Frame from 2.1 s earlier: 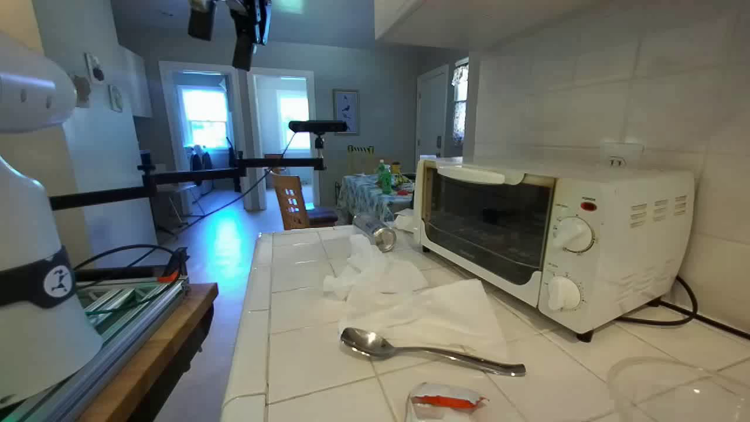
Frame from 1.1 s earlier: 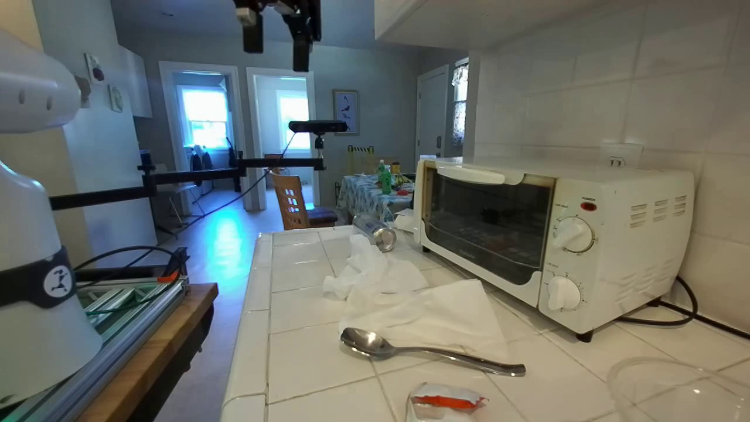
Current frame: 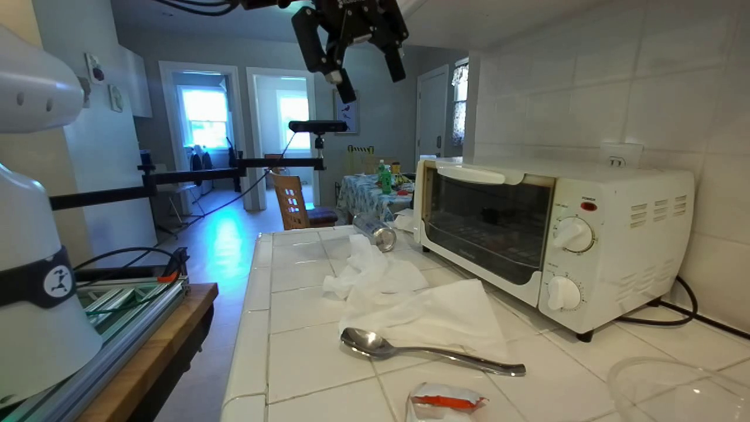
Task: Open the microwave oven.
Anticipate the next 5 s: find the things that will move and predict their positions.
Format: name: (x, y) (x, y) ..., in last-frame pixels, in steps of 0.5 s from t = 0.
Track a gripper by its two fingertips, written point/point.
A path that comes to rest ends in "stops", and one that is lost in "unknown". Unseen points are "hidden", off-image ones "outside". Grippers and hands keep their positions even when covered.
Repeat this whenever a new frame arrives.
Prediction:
gripper: (353, 100)/(399, 80) (354, 102)/(401, 83) (365, 131)/(414, 109) (377, 154)/(423, 130) (392, 158)/(437, 133) (409, 176)/(453, 151) (420, 182)/(461, 158) (422, 187)/(463, 164) (422, 190)/(463, 167) (424, 189)/(465, 166) (425, 196)/(465, 174)

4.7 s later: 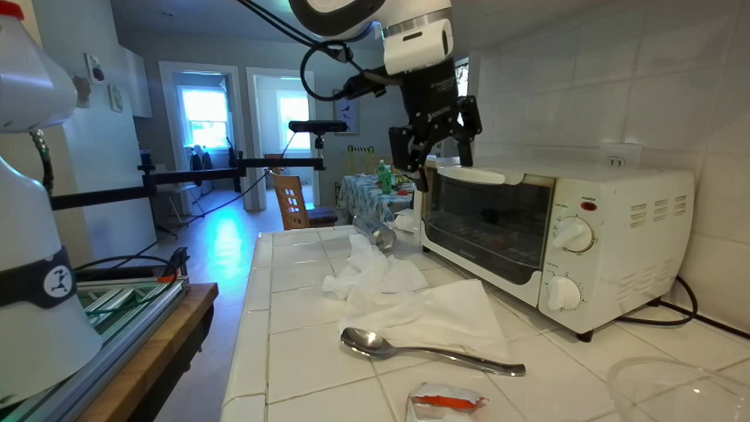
toaster oven glass door: (483, 224) (480, 224) (477, 225) (474, 226) (469, 230) (461, 239) (466, 234) (479, 225) stops
gripper: (426, 191)/(466, 167) (420, 198)/(462, 178) (402, 190)/(447, 175) (393, 186)/(440, 174) (380, 190)/(430, 180) (352, 204)/(405, 198) (326, 217)/(381, 214) (316, 211)/(372, 209) (311, 195)/(367, 193) (334, 173)/(384, 166) (382, 168)/(425, 151)

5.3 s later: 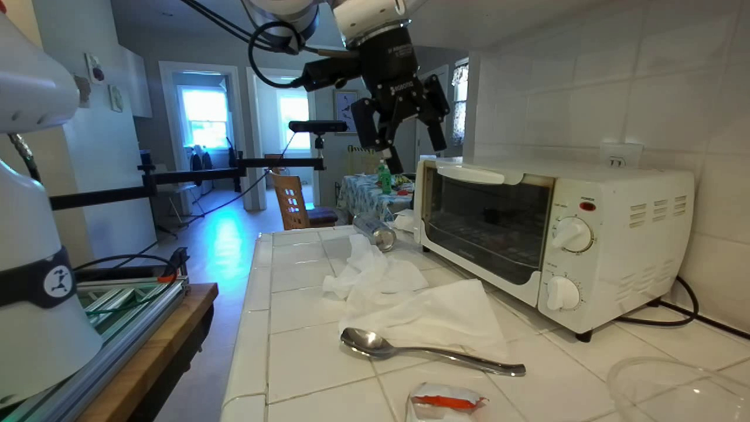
gripper: (400, 172)/(440, 150) (419, 173)/(456, 148) (420, 178)/(459, 153) (419, 186)/(459, 162) (421, 186)/(461, 162) (421, 187)/(461, 163) (423, 190)/(463, 167) (425, 190)/(465, 166) (422, 193)/(462, 170) (408, 198)/(451, 178) (386, 209)/(431, 192)

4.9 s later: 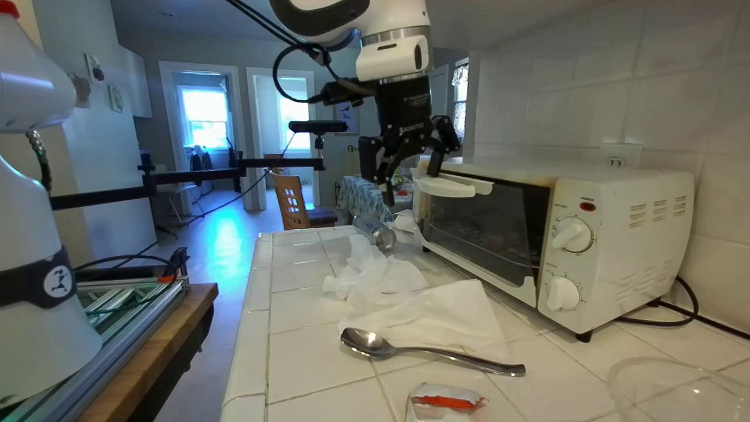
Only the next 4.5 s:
toaster oven glass door: (472, 227) (464, 235) (457, 244) (449, 256) (438, 273) (432, 283) stops
gripper: (393, 204)/(437, 186) (373, 220)/(420, 204) (354, 231)/(404, 215) (333, 246)/(386, 232) (320, 258)/(376, 244) (322, 256)/(377, 242) (331, 233)/(379, 217) (326, 203)/(365, 192) (319, 163)/(346, 161) (310, 145)/(334, 148)

